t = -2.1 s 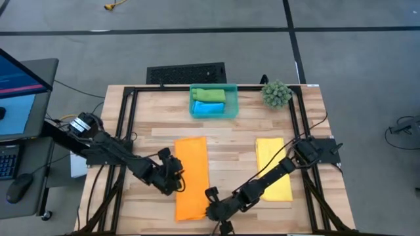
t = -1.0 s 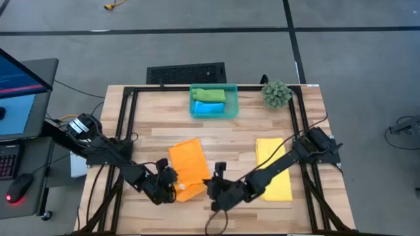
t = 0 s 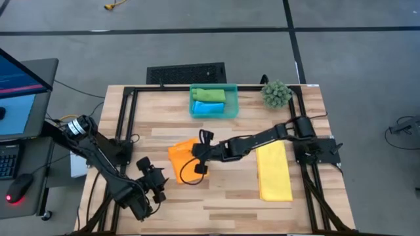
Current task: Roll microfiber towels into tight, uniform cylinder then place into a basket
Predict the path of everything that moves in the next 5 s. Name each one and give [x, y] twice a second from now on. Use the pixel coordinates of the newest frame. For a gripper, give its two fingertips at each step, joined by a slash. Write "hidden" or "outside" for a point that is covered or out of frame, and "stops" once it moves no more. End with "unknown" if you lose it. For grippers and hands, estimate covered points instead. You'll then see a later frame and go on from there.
orange microfiber towel: [188, 161] [188, 161] [188, 161] [188, 161] [188, 161] [188, 161] [188, 160] [187, 161] [188, 163] [188, 170] [188, 174]
robot's left gripper: [164, 168]/[168, 177] [166, 167]/[170, 176] [167, 166]/[171, 174] [167, 153]/[173, 160] [177, 157]/[180, 165] [180, 163]/[183, 171] [180, 164]/[182, 173] [182, 170]/[184, 179] [182, 171]/[183, 180] [178, 179]/[179, 188] [180, 193]/[179, 203]
robot's right gripper: [192, 150]/[192, 150] [192, 154]/[193, 148] [196, 151]/[198, 142] [213, 178]/[212, 170] [206, 177]/[205, 171] [205, 174]/[205, 168] [204, 173]/[203, 167] [205, 176]/[204, 170] [205, 179]/[204, 175] [204, 189]/[204, 188] [202, 188]/[202, 187]

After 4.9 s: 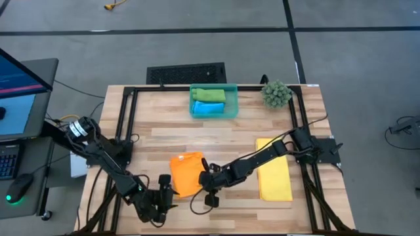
orange microfiber towel: [188, 174] [189, 173] [189, 175] [191, 184] [189, 189] [183, 188] [177, 188] [173, 186] [170, 183] [170, 188] [172, 199]
robot's left gripper: [180, 194]/[178, 204] [182, 186]/[182, 196] [182, 188]/[182, 195] [182, 204]/[182, 205] [181, 209]/[181, 210] [176, 204]/[176, 205] [173, 207]/[173, 208] [168, 207]/[168, 208] [163, 200]/[163, 200] [163, 208]/[163, 209] [162, 220]/[162, 220]
robot's right gripper: [203, 188]/[203, 188] [203, 188]/[203, 188] [203, 189]/[203, 189] [205, 206]/[205, 205] [201, 204]/[201, 203] [196, 190]/[196, 189] [189, 190]/[189, 190] [179, 184]/[179, 184] [182, 180]/[182, 180] [185, 193]/[185, 192] [186, 212]/[186, 212]

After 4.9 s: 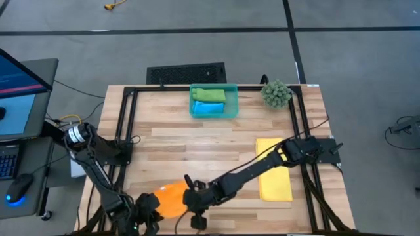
robot's left gripper: [163, 218]/[163, 219] [156, 202]/[157, 202] [157, 197]/[157, 197] [152, 193]/[155, 197] [164, 193]/[166, 197] [164, 190]/[166, 194] [165, 191]/[167, 195] stops
robot's right gripper: [188, 211]/[188, 211] [181, 188]/[181, 187] [181, 185]/[182, 183] [184, 183]/[186, 178] [182, 183]/[184, 178] [181, 183]/[183, 179] [181, 183]/[182, 178] [188, 209]/[186, 204] [184, 206]/[179, 198] [185, 203]/[180, 194] [185, 201]/[182, 192]

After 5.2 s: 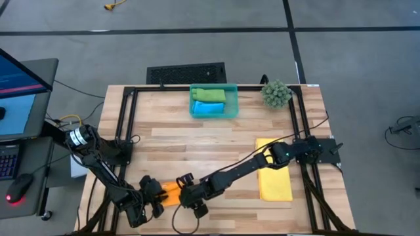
robot's left gripper: [165, 194]/[167, 197] [165, 194]/[167, 197] [163, 198]/[164, 202] [163, 198]/[164, 202] [165, 200]/[165, 203] [169, 198]/[169, 201] [167, 200]/[167, 204] [166, 195]/[166, 198] [170, 179]/[171, 182] [168, 183]/[169, 186] [171, 183]/[171, 186]
robot's right gripper: [187, 202]/[183, 193] [186, 199]/[185, 196] [185, 204]/[185, 203] [180, 201]/[181, 200] [180, 188]/[180, 187] [179, 181]/[179, 180] [186, 185]/[186, 185] [186, 184]/[186, 184] [186, 186]/[187, 185] stops

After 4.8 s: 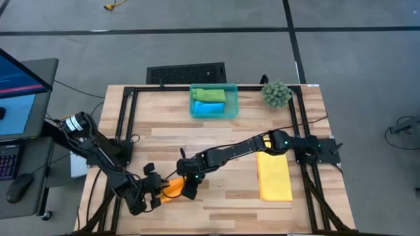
orange microfiber towel: [173, 189] [177, 187] [180, 186] stops
robot's left gripper: [168, 182]/[169, 186] [171, 180]/[172, 183] [174, 185]/[175, 188] [174, 187]/[175, 191] [171, 189]/[171, 193] [167, 192]/[168, 195] [178, 183]/[179, 187] stops
robot's right gripper: [187, 189]/[187, 188] [186, 187]/[187, 186] [188, 180]/[188, 179] [191, 178]/[191, 177] [192, 176]/[192, 175] [192, 176]/[193, 175] [192, 177]/[193, 176] [192, 178]/[193, 176] [191, 178]/[191, 176] [191, 179]/[191, 177] [191, 182]/[193, 174]

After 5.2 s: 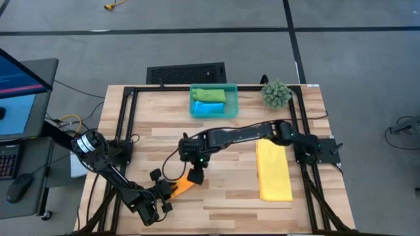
orange microfiber towel: [180, 185] [180, 185] [180, 185] [180, 185] [180, 185] [178, 186] [178, 183] [180, 172] [184, 156] [189, 141] [193, 116]
robot's left gripper: [175, 185]/[176, 188] [175, 185]/[176, 188] [175, 184]/[176, 188] [175, 184]/[176, 188] [174, 184]/[176, 187] [173, 183]/[175, 186] [166, 182]/[167, 185] [160, 175]/[162, 178] [160, 173]/[161, 177] [157, 166]/[159, 169] [159, 160]/[161, 163]
robot's right gripper: [193, 181]/[195, 173] [197, 197]/[192, 188] [190, 196]/[185, 187] [194, 188]/[188, 180] [193, 183]/[189, 175] [191, 178]/[190, 176] [190, 178]/[189, 177] [195, 171]/[195, 170] [200, 151]/[200, 150] [202, 137]/[201, 136] [205, 117]/[205, 116]

